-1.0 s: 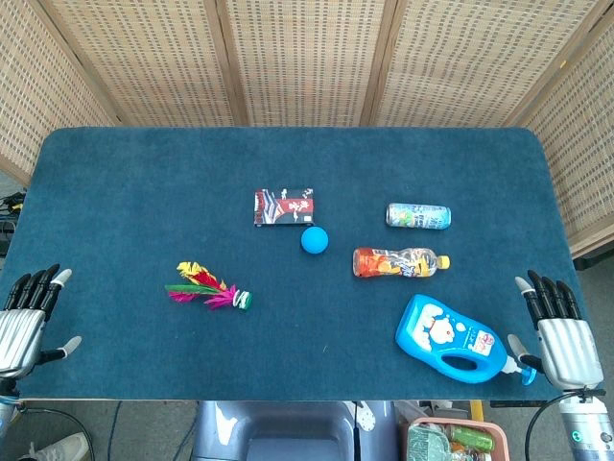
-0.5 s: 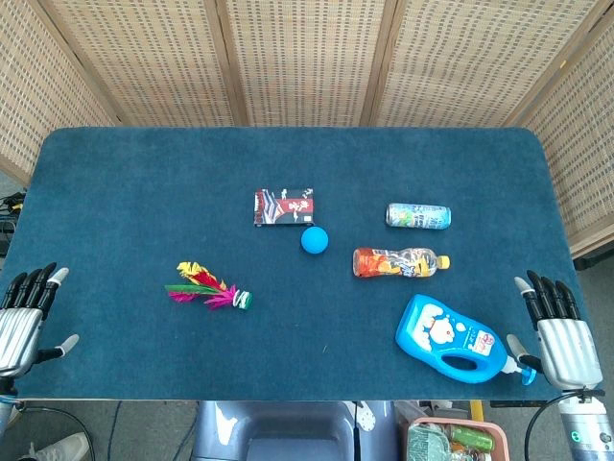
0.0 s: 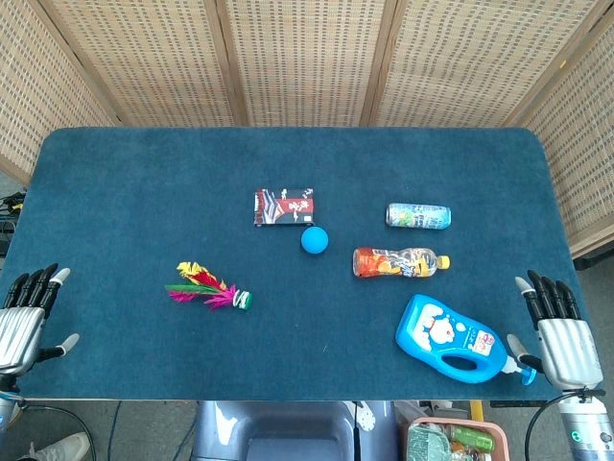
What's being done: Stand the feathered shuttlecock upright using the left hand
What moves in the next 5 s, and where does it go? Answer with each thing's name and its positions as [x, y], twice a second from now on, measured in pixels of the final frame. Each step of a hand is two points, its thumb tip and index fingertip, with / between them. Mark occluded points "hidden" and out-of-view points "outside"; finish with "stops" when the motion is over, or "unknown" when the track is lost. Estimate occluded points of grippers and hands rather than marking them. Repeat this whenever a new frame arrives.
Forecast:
colorful feathered shuttlecock: [208, 287] [208, 287] [208, 287] [208, 287] [208, 287] [208, 287] [209, 287] [196, 274] [177, 247] [179, 253] [187, 261]
left robot hand: [77, 336]/[68, 270] [83, 327]/[76, 268] [130, 303]/[136, 270] [166, 299]/[172, 283] [168, 300]/[174, 285] [177, 297]/[181, 283] [181, 296]/[183, 286] [174, 276]/[175, 267] [155, 255]/[156, 246] [162, 260]/[165, 252] [175, 269]/[178, 261]

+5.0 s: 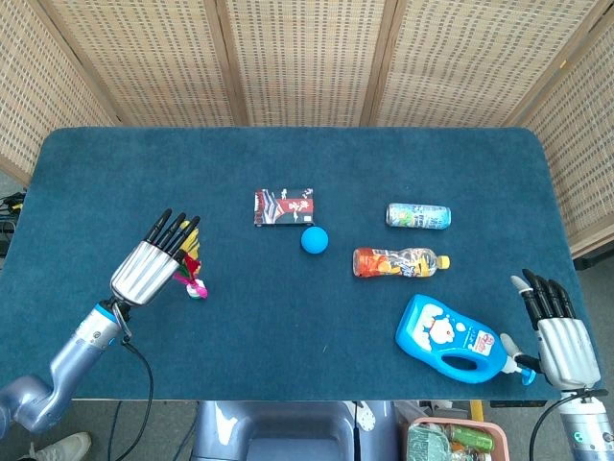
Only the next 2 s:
colorful feathered shuttlecock: [187, 261] [189, 269] [188, 276] stops
left robot hand: [175, 269]/[178, 261] [180, 276]/[193, 258] [174, 284]/[201, 241] [137, 288]/[149, 233] [107, 333]/[106, 271]

